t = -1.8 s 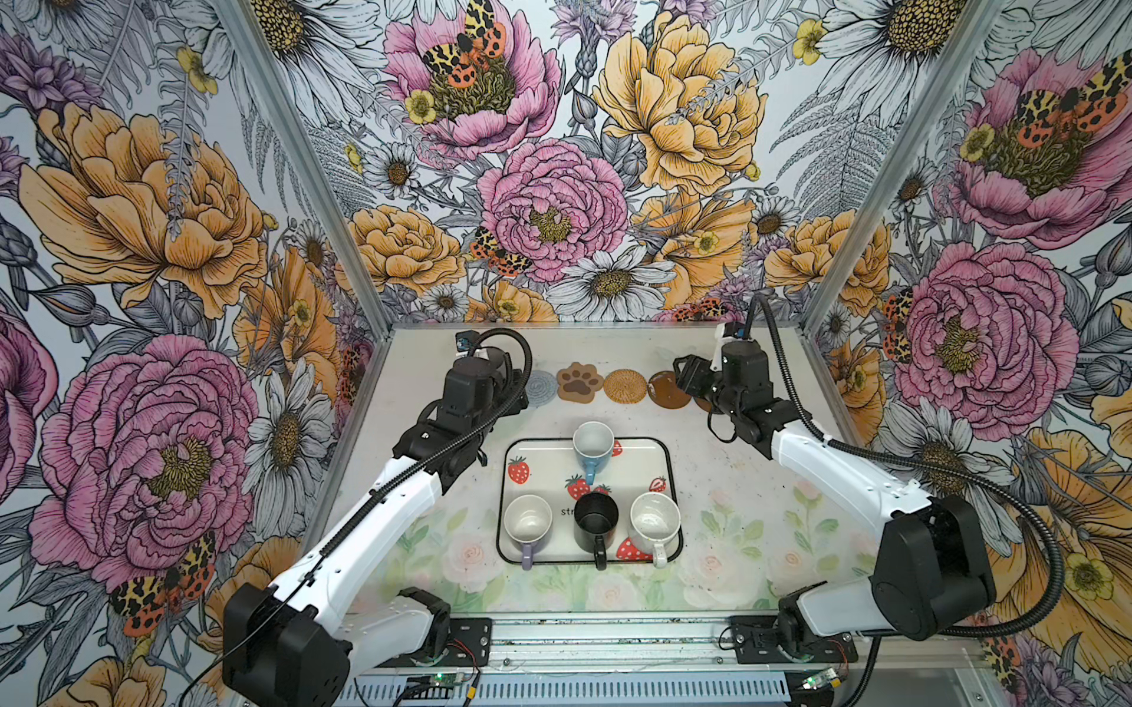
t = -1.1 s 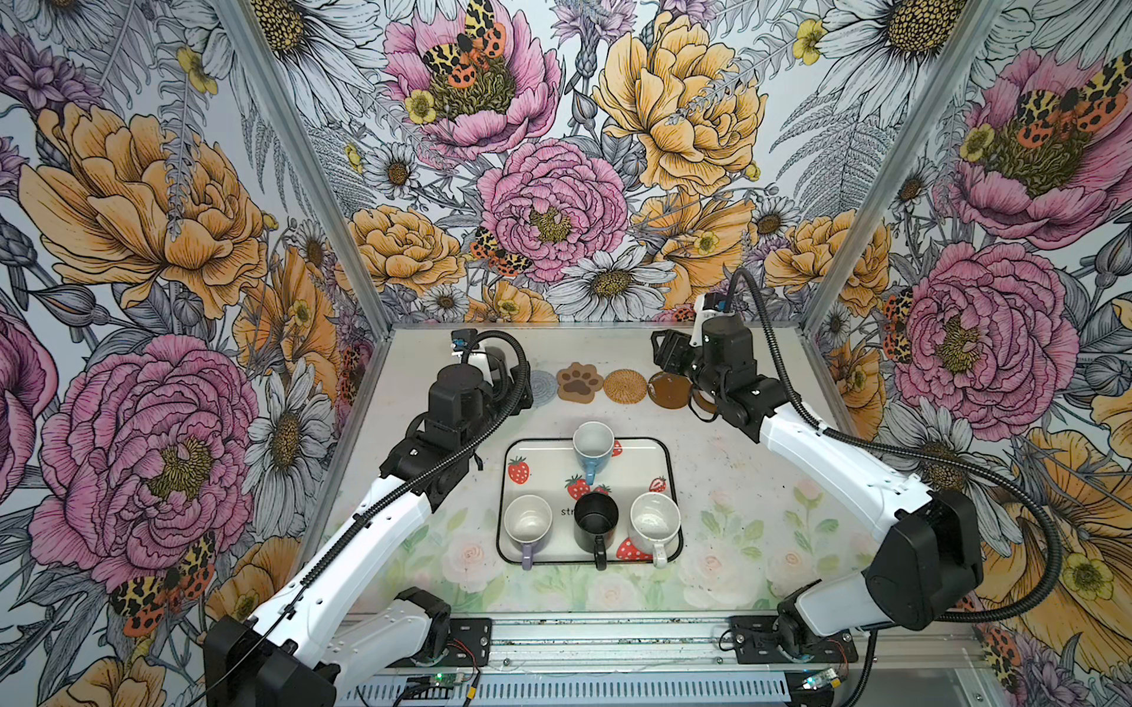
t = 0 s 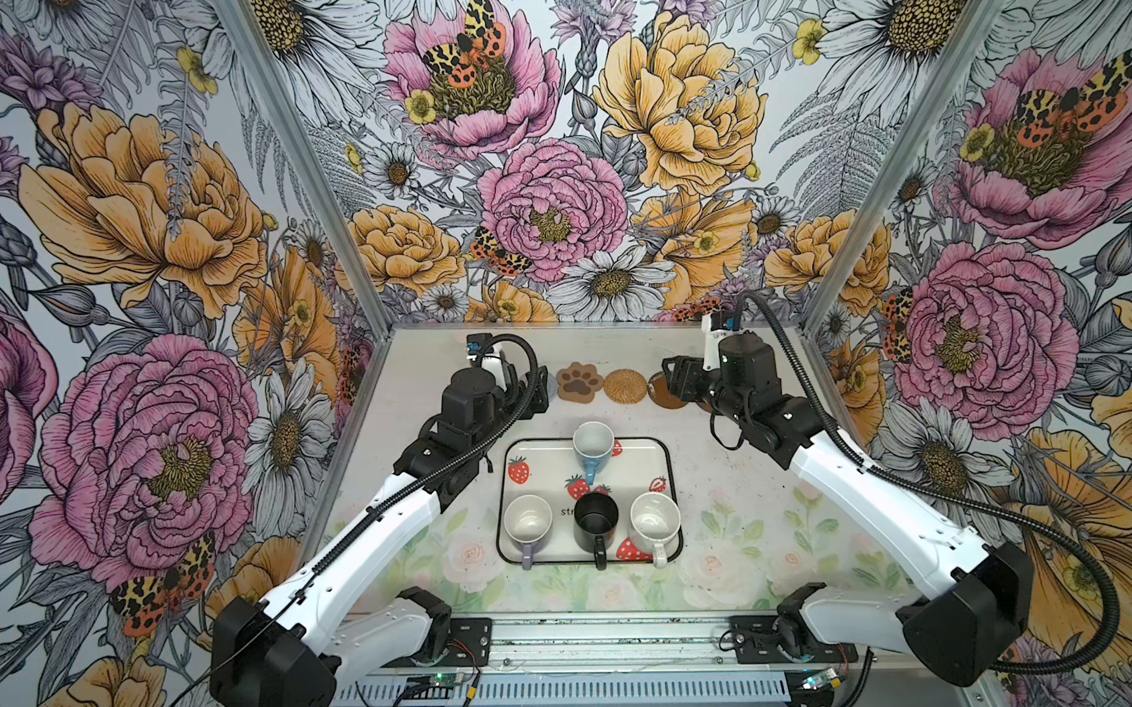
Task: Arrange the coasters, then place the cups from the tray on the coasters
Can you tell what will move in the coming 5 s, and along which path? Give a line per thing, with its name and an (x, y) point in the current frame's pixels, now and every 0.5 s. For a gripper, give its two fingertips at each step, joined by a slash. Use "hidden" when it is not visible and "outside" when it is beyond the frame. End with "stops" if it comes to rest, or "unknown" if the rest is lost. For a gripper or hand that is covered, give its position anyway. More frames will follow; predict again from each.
left gripper: (524, 385)/(547, 387) (521, 390)/(544, 391) (518, 393)/(541, 395) (514, 395)/(537, 397) (511, 396)/(533, 400) (508, 398)/(529, 403) stops
right gripper: (662, 362)/(681, 359) (635, 405)/(655, 402) (598, 446)/(618, 442) (585, 459)/(604, 456) (582, 465)/(602, 462) (580, 470)/(599, 468) (579, 474)/(598, 472) (583, 474)/(596, 472) (587, 473)/(594, 472) stops

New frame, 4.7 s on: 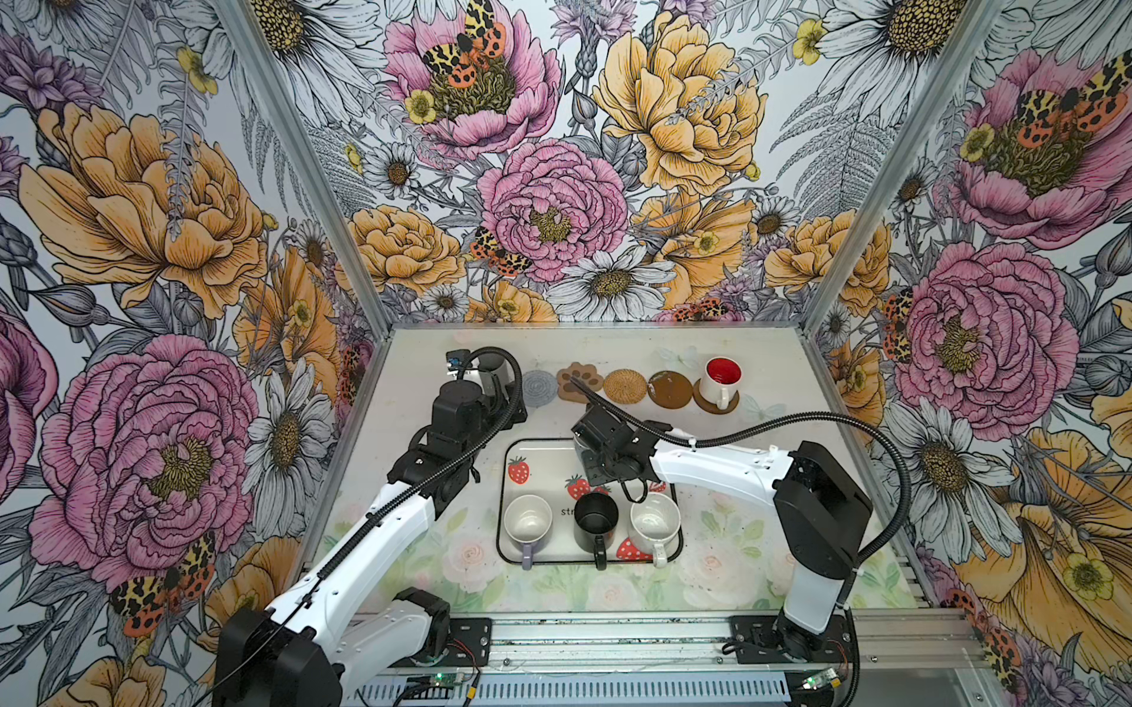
light blue mug: (592, 445) (598, 438) (609, 428) (623, 414) (643, 395) (664, 375) (674, 368) stops
right gripper: (587, 472)/(594, 472) (594, 467)/(601, 467) (605, 457)/(612, 457) (618, 446)/(625, 446) (638, 428)/(645, 428) (658, 407)/(665, 407) (669, 395)/(676, 395) stops

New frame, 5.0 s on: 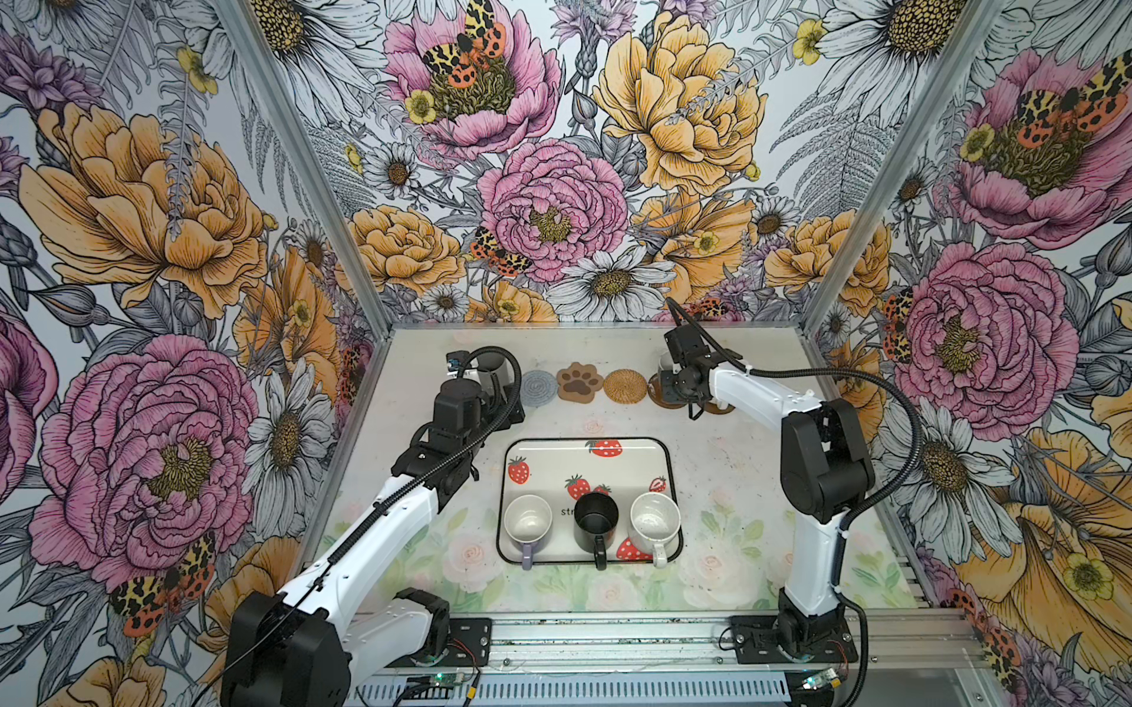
left gripper: (501, 399)/(522, 405) (501, 399)/(522, 405) (501, 399)/(522, 405) (501, 399)/(522, 405) (501, 399)/(522, 405) (501, 399)/(522, 405) (501, 399)/(522, 405) (502, 400)/(523, 405) (508, 402)/(529, 407) (520, 394)/(542, 398) (521, 422)/(541, 426)
right gripper: (672, 392)/(679, 392) (672, 392)/(679, 392) (672, 392)/(679, 392) (672, 392)/(679, 392) (671, 392)/(680, 392) (669, 392)/(682, 392) (665, 392)/(685, 392) (668, 386)/(687, 385) (670, 366)/(690, 362) (662, 359)/(684, 354) (658, 345)/(681, 345)

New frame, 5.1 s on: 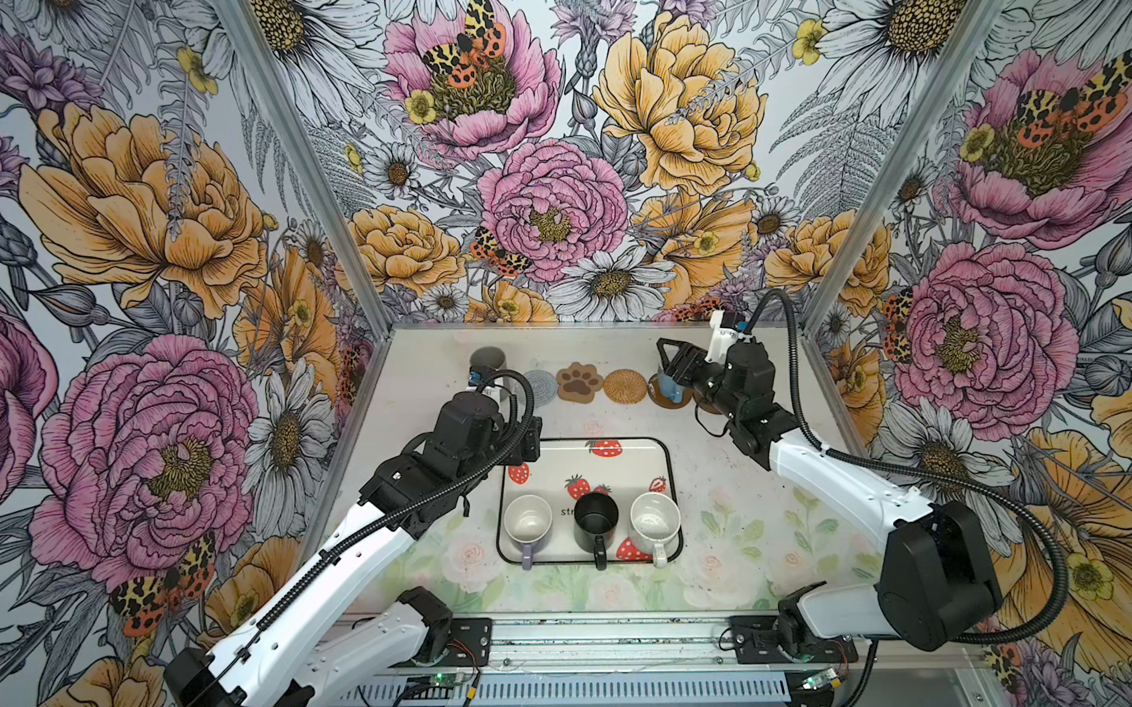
left gripper: (520, 433)/(540, 437) (513, 506)/(534, 509) (513, 553)/(536, 555) (516, 559)/(538, 559) (519, 558)/(536, 558) (522, 557)/(535, 557) (524, 557)/(533, 557) (527, 554)/(534, 554) (529, 537)/(536, 537) (532, 506)/(539, 506) (536, 471)/(544, 471)

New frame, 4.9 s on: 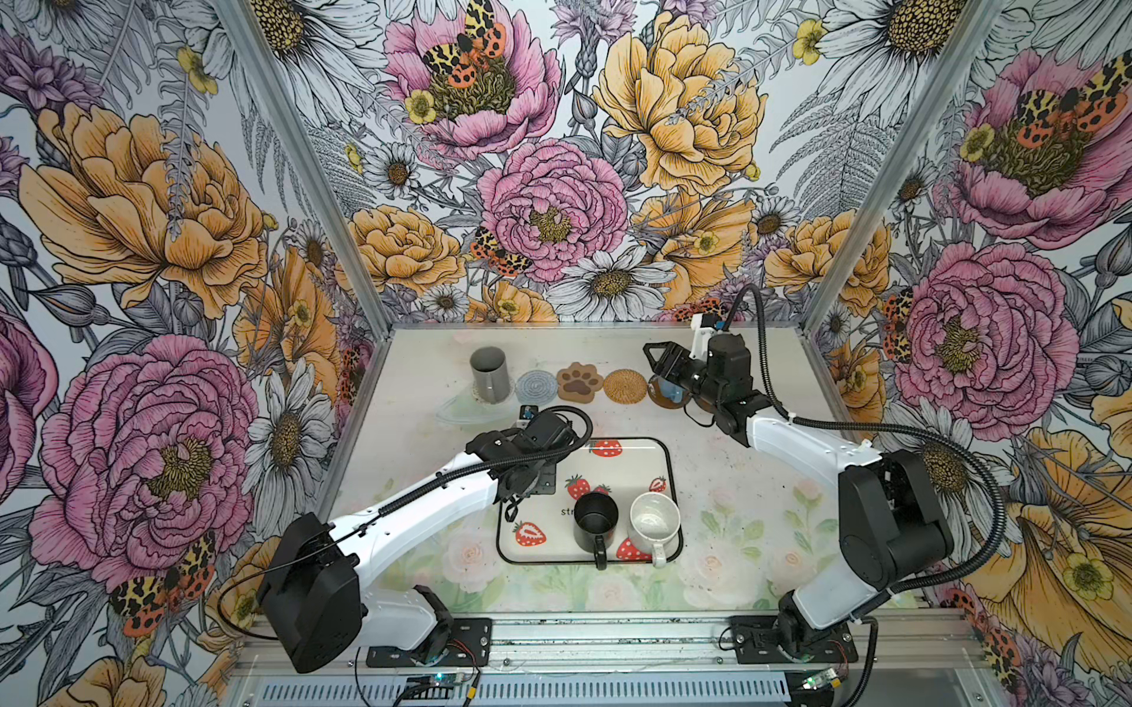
left gripper: (536, 477)/(543, 477) (539, 446)/(546, 446) (541, 415)/(548, 415) (539, 407)/(546, 407) (537, 399)/(544, 399) stops

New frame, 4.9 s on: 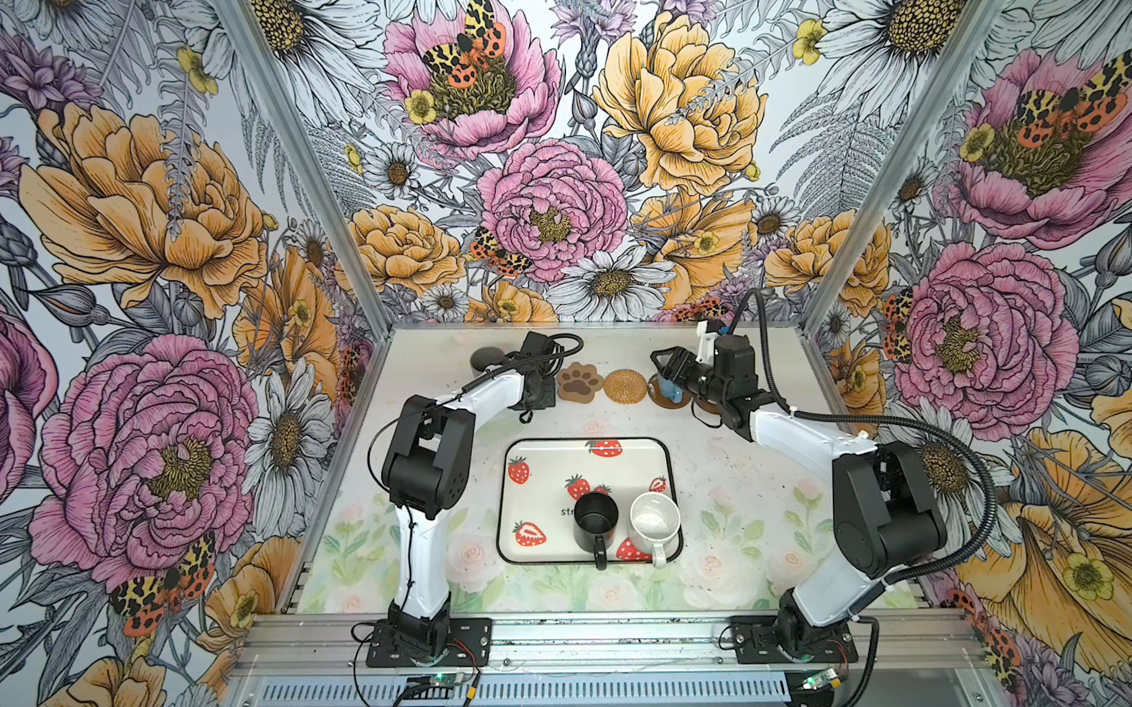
left gripper: (534, 398)/(541, 398) (534, 398)/(541, 398) (531, 396)/(546, 396) (527, 389)/(548, 389) (534, 379)/(557, 379) (527, 384)/(550, 386) (499, 400)/(521, 404) (488, 407)/(509, 412) stops
right gripper: (651, 352)/(676, 346) (649, 352)/(674, 346) (649, 352)/(674, 345) (649, 352)/(674, 345) (649, 350)/(674, 345) (634, 351)/(657, 345) (636, 358)/(659, 352) (653, 406)/(673, 401) (663, 470)/(683, 463) (654, 514)/(674, 509) (653, 535)/(672, 530)

